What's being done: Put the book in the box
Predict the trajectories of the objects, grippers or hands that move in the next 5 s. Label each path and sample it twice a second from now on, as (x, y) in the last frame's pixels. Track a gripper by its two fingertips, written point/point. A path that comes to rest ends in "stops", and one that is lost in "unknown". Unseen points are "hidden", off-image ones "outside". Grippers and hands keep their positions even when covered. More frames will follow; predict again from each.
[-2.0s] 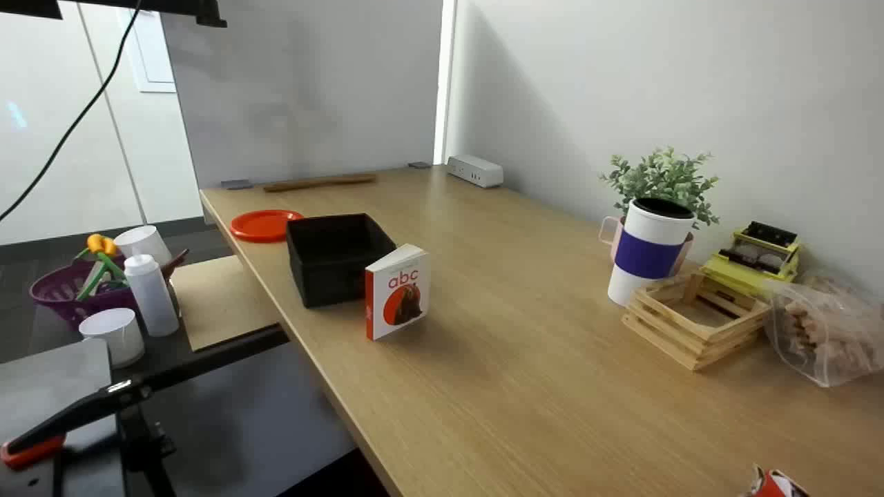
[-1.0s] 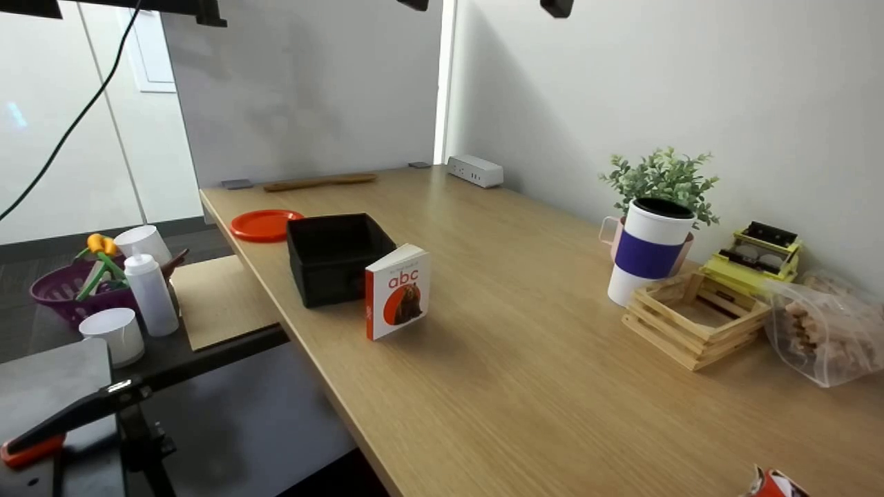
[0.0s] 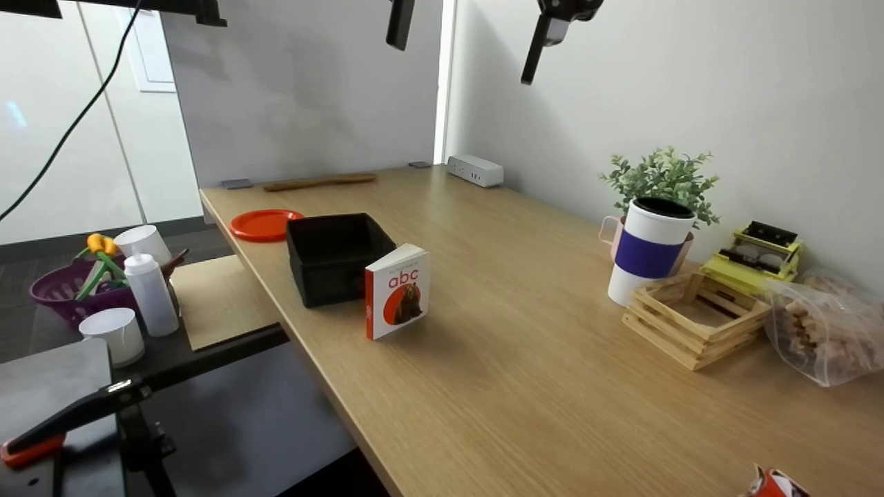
gripper: (525, 83)/(404, 51) (514, 127)/(426, 95) (507, 170)/(433, 139) (488, 171)/(419, 134) (438, 177)/(388, 134) (439, 179)/(393, 136) (450, 217)/(415, 179) (442, 232)/(413, 194) (422, 250)/(398, 213) (398, 277)/(369, 244) (406, 292)/(357, 264)

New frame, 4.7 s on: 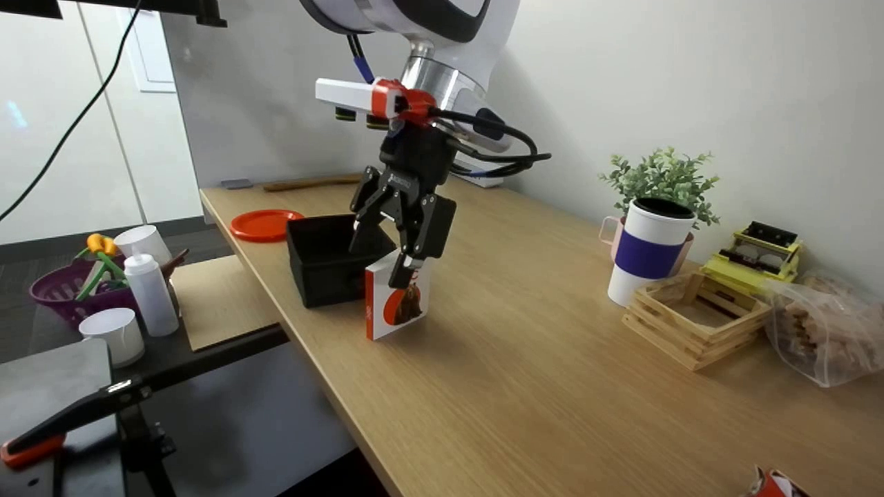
white and orange abc book: (398, 293) (398, 293) (398, 293) (398, 293) (398, 293) (398, 293) (398, 294) (397, 296) (395, 298) (394, 297) (385, 261)
gripper: (397, 286)/(359, 255) (414, 292)/(358, 266) (426, 293)/(361, 268) (425, 293)/(363, 268) (429, 278)/(368, 254) (427, 282)/(368, 256) (435, 293)/(378, 266) (422, 292)/(392, 278) (411, 287)/(402, 283) (411, 286)/(402, 282) (403, 254)/(396, 250)

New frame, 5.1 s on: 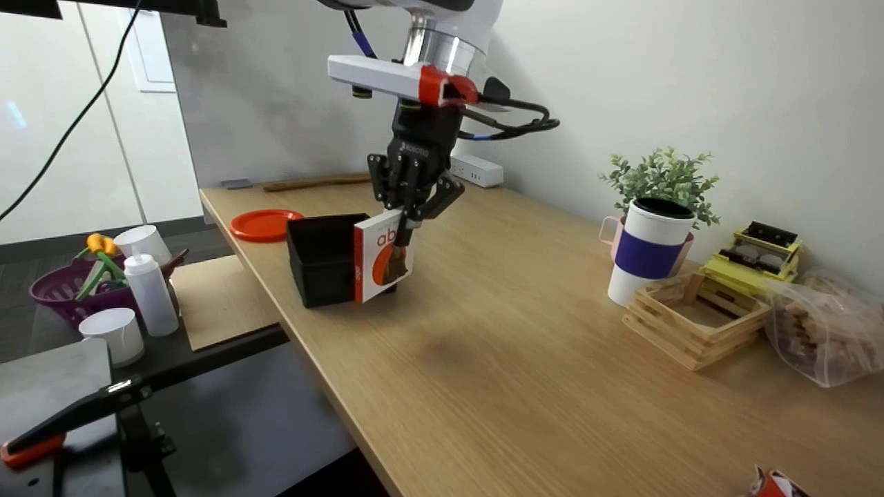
white and orange abc book: (384, 255) (378, 255) (373, 254) (372, 236) (363, 214) (359, 209) (355, 206) (341, 195) (330, 190) (338, 197) (348, 205)
gripper: (401, 247)/(393, 243) (393, 231)/(385, 227) (389, 244)/(381, 240) (389, 225)/(382, 223) (382, 202)/(375, 201) (372, 192)/(364, 191) (370, 193)/(360, 192) (357, 185)/(348, 183) (343, 182)/(334, 178) (369, 192)/(362, 188) (369, 200)/(364, 196)

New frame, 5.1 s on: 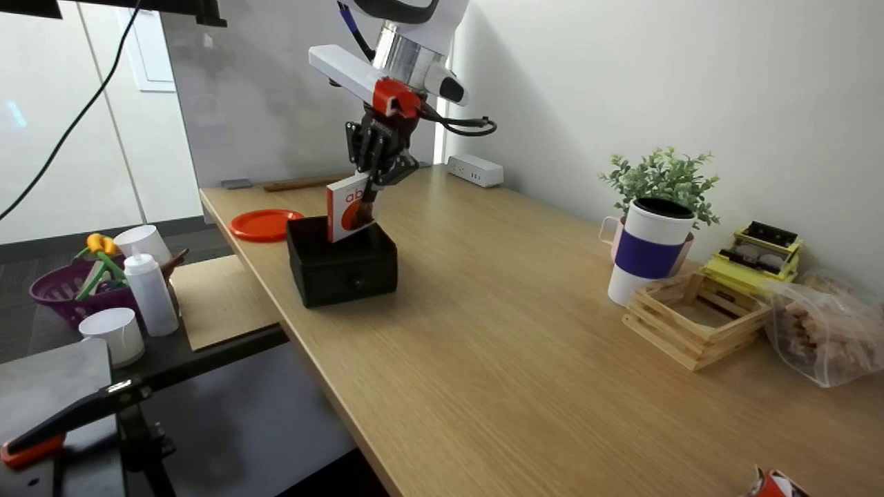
white and orange abc book: (351, 207) (349, 216) (346, 223) (335, 229) (336, 233) (338, 235) (345, 239) (352, 244) (356, 246) (360, 248) (365, 250)
gripper: (368, 201)/(362, 197) (365, 210)/(359, 206) (362, 216)/(356, 212) (350, 223)/(344, 219) (351, 230)/(345, 226) (353, 230)/(348, 225) (367, 239)/(361, 234) (373, 244)/(367, 239) (375, 243)/(370, 238) (380, 243)/(374, 239) (392, 247)/(373, 232)

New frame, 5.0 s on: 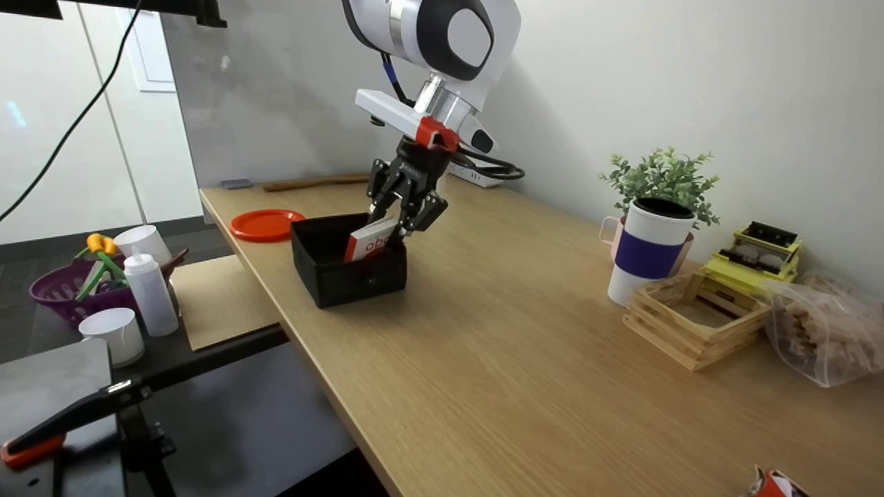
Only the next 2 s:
gripper: (392, 247)/(373, 232) (404, 247)/(368, 219) (413, 239)/(376, 212) (414, 216)/(380, 192) (405, 209)/(371, 186)

